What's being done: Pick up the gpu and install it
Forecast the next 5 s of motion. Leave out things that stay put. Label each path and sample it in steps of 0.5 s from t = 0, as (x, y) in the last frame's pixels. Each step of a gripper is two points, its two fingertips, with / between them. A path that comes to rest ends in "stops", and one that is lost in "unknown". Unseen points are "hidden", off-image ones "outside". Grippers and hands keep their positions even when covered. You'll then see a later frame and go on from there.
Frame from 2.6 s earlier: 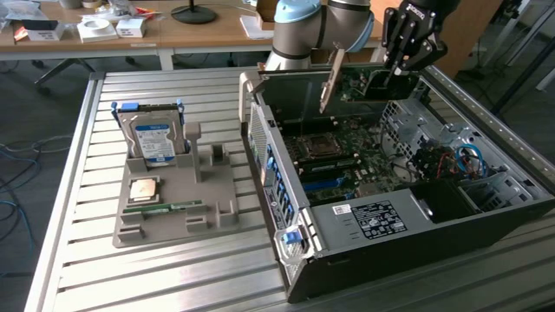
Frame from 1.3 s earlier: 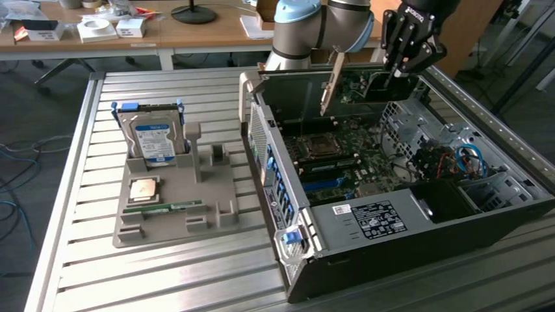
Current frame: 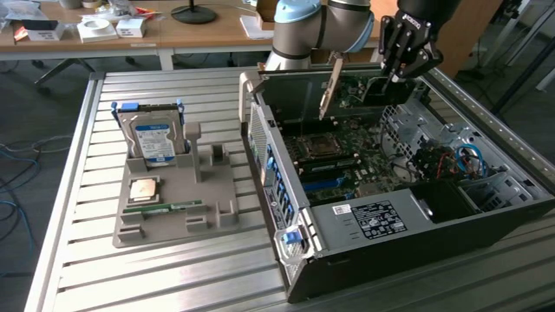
green graphics card with metal bracket: (370, 90) (369, 93) (368, 96) (368, 97) (367, 97) (365, 97) (362, 98) (356, 99) (354, 101) stops
gripper: (383, 84)/(388, 90) (381, 88)/(386, 94) (380, 91)/(385, 96) (380, 91)/(385, 97) (380, 91)/(384, 97) (379, 91)/(383, 97) (370, 92)/(374, 98) (368, 93)/(373, 99) (368, 94)/(372, 100) stops

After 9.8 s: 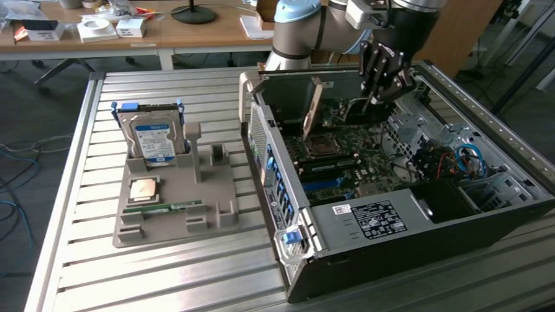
green graphics card with metal bracket: (350, 112) (350, 113) (349, 114) (349, 117) (348, 119) (347, 121) (347, 122) stops
gripper: (364, 105)/(368, 111) (363, 106)/(367, 112) (363, 108)/(367, 114) (362, 110)/(366, 116) (361, 112)/(365, 118) (360, 114)/(364, 120) (360, 115)/(364, 121) stops

